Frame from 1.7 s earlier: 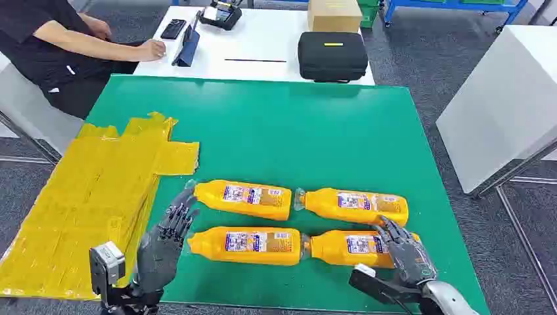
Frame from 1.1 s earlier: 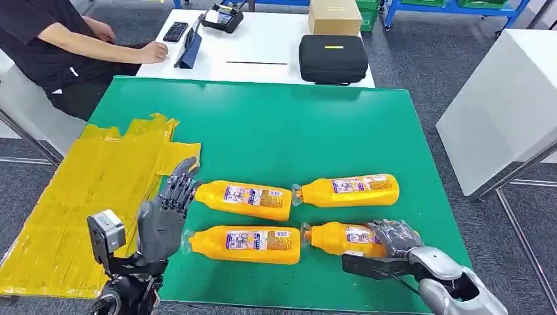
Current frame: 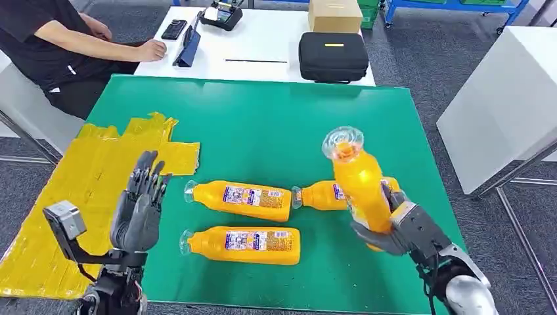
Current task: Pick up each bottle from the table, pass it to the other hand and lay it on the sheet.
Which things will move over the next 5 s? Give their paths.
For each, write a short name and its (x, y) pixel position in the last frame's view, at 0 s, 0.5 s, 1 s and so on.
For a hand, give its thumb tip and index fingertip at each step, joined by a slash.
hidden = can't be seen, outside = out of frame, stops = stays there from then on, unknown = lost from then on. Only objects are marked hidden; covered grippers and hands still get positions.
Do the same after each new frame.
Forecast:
orange detergent bottle: (361, 190) (305, 161) (266, 145) (241, 147) (200, 152) (177, 158) (175, 161) (141, 170) (119, 194) (127, 194) (141, 173)
left robot hand: (169, 176)/(155, 152) (183, 179)/(172, 138) (197, 180)/(187, 126) (210, 174)/(193, 124) (208, 161)/(186, 120) (195, 156)/(179, 115) (195, 160)/(177, 119) (164, 172)/(140, 135) (150, 187)/(131, 161) (155, 192)/(138, 169) (156, 190)/(133, 165)
right robot hand: (353, 225)/(381, 182) (302, 200)/(328, 156) (265, 184)/(289, 141) (243, 185)/(262, 140) (209, 189)/(223, 144) (189, 192)/(201, 148) (188, 193)/(199, 146) (217, 209)/(222, 159) (241, 247)/(240, 198) (245, 265)/(245, 219) (248, 263)/(252, 222)
person's right hand: (161, 44)/(166, 51) (161, 44)/(166, 51) (161, 43)/(166, 51) (163, 34)/(170, 40) (168, 22)/(177, 28) (155, 30)/(164, 28) (118, 10)/(126, 9) (105, 2)/(116, 5) (106, 3)/(120, 7) (104, 3)/(119, 5) (102, 1)/(115, 2)

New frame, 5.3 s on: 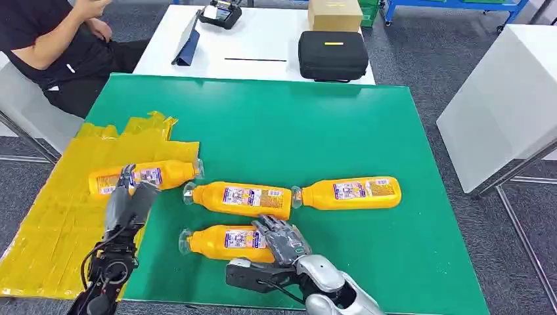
orange detergent bottle: (144, 178) (144, 174) (142, 176) (142, 176) (142, 176) (142, 176) (142, 176) (142, 176) (142, 176) (142, 176) (144, 160)
orange detergent bottle: (244, 245) (243, 246) (239, 244) (243, 229) (246, 213) (242, 177) (229, 177) (213, 181) (203, 158) (181, 157) (156, 166)
left robot hand: (150, 188)/(132, 165) (138, 183)/(127, 167) (134, 186)/(126, 169) (146, 183)/(135, 162) (157, 181)/(145, 154) (188, 211)/(181, 145) (191, 204)/(178, 146) (190, 196)/(174, 146) (191, 186)/(174, 140) (180, 179)/(169, 133) (168, 176)/(162, 135)
right robot hand: (247, 263)/(253, 222) (246, 261)/(253, 220) (245, 261)/(248, 226) (250, 255)/(259, 215) (256, 248)/(270, 204) (246, 213)/(265, 171) (237, 218)/(253, 167) (222, 220)/(238, 170) (210, 200)/(229, 150) (194, 199)/(211, 149) (180, 207)/(189, 157)
person's right hand: (99, 1)/(111, 1) (99, 2)/(112, 2) (96, 4)/(110, 7) (95, 2)/(110, 5) (94, 1)/(109, 3) (94, 1)/(109, 3) (94, 1)/(108, 2) (109, 2)/(121, 7) (145, 4)/(154, 19) (159, 34)/(168, 36) (145, 73)/(153, 74)
person's left hand: (111, 32)/(108, 41) (112, 33)/(108, 41) (109, 37)/(105, 45) (109, 36)/(105, 43) (109, 34)/(105, 41) (110, 34)/(106, 41) (111, 34)/(108, 41) (111, 34)/(107, 41) outside outside (120, 41)/(115, 49)

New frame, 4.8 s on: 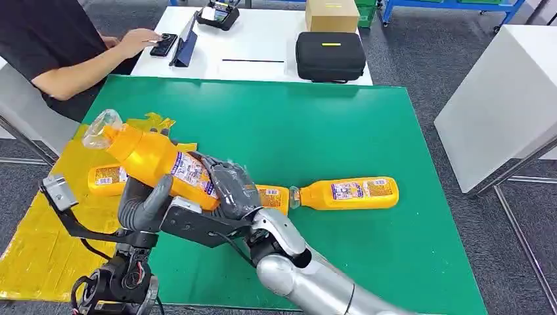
orange detergent bottle: (142, 176) (147, 137) (140, 75) (140, 60) stops
orange detergent bottle: (157, 164) (155, 171) (156, 175) (120, 188) (125, 196) (136, 194) (138, 194) (134, 178) (129, 153) (99, 99) (103, 58)
orange detergent bottle: (238, 199) (238, 199) (238, 199) (238, 199) (238, 199) (238, 199) (238, 199) (238, 199) (236, 203) (231, 194) (228, 144)
left robot hand: (169, 177)/(165, 131) (167, 176)/(158, 141) (166, 177)/(155, 142) (147, 187)/(114, 154) (159, 195)/(139, 164) (160, 190)/(140, 163) (161, 179)/(144, 160) (160, 161)/(151, 139) (163, 149)/(157, 125) (161, 155)/(151, 130) (151, 169)/(135, 145)
right robot hand: (181, 205)/(191, 154) (177, 208)/(186, 161) (190, 212)/(197, 164) (248, 204)/(254, 160) (256, 200)/(259, 160) (247, 209)/(253, 170) (245, 214)/(256, 176) (245, 214)/(258, 179) (244, 220)/(255, 190) (238, 216)/(254, 188) (239, 202)/(259, 154)
person's right hand: (153, 43)/(164, 38) (133, 118)/(136, 128) (137, 88)/(149, 97) (141, 76)/(155, 85) (142, 75)/(156, 84) (133, 70)/(154, 82) (128, 122)/(132, 138) (121, 139)/(117, 153) (112, 137)/(109, 154) (97, 106)/(106, 120) (104, 79)/(116, 88)

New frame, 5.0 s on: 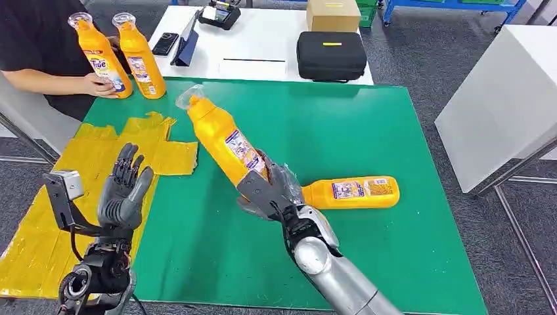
orange detergent bottle: (228, 144) (231, 139) (184, 154) (144, 166) (134, 164) (141, 176) (161, 192) (168, 200) (171, 204) (171, 202) (167, 198)
orange detergent bottle: (347, 193) (347, 193) (347, 193) (347, 193) (347, 193) (347, 193) (347, 193) (347, 193) (348, 193) (340, 191) (312, 185)
left robot hand: (151, 169)/(135, 145) (185, 171)/(174, 144) (182, 171)/(178, 143) (179, 171)/(177, 144) (172, 171)/(146, 150) (165, 179)/(136, 161) (172, 196)/(149, 171) (157, 178)/(137, 151) (137, 153)/(124, 125) (146, 150)/(141, 121) (166, 156)/(158, 131)
right robot hand: (239, 202)/(259, 154) (238, 198)/(262, 147) (207, 209)/(221, 151) (180, 219)/(188, 157) (190, 222)/(199, 165) (242, 200)/(250, 149) (307, 209)/(315, 169) (334, 207)/(342, 168) (347, 204)/(352, 165) (338, 205)/(342, 174) (315, 203)/(323, 171)
person's right hand: (104, 79)/(116, 88) (98, 64)/(109, 73) (94, 80)/(98, 93) (92, 92)/(90, 107) (100, 87)/(94, 103) (99, 88)/(93, 104) (99, 89)/(93, 104) (77, 85)/(70, 95) (70, 94)/(63, 102) (114, 150)/(108, 168) (131, 191)/(126, 214)
person's left hand: (118, 39)/(117, 49) (114, 35)/(112, 43) outside outside (106, 29)/(105, 37) (107, 29)/(106, 37) (106, 29)/(105, 37) (112, 34)/(111, 43) (122, 46)/(122, 56) (128, 60)/(131, 72) (128, 60)/(131, 72)

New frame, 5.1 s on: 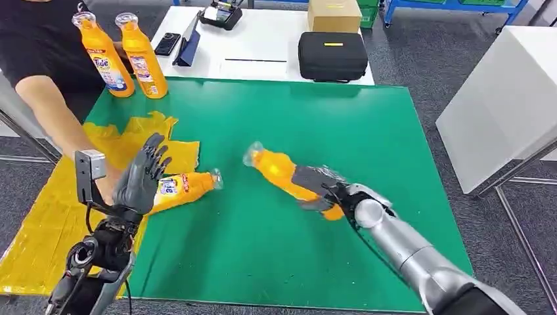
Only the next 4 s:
orange detergent bottle: (164, 194) (71, 128) (120, 83) (125, 78) stops
orange detergent bottle: (296, 182) (245, 160) (215, 159) (198, 157) (171, 161) (136, 168) (120, 175) (131, 183) (141, 191)
left robot hand: (169, 159)/(160, 135) (195, 164)/(188, 133) (218, 171)/(211, 121) (203, 170)/(203, 121) (185, 168)/(181, 126) (166, 167)/(148, 134) (156, 163)/(132, 136) (157, 156)/(139, 131) (159, 149)/(146, 126)
right robot hand: (301, 204)/(312, 169) (246, 190)/(263, 150) (217, 191)/(237, 149) (202, 191)/(221, 147) (207, 182)/(223, 140) (226, 169)/(236, 130) (247, 163)/(254, 122) (272, 167)/(276, 117) (297, 171)/(299, 113)
person's right hand: (131, 190)/(124, 211) (89, 154)/(97, 167) (120, 97)/(139, 119) (118, 92)/(131, 107) (115, 90)/(123, 103) (113, 90)/(118, 104) (113, 101)/(112, 114) (117, 127)/(107, 139) (121, 153)/(102, 163)
person's left hand: (128, 59)/(131, 71) (123, 43)/(122, 52) (122, 43)/(122, 52) outside outside outside outside outside outside

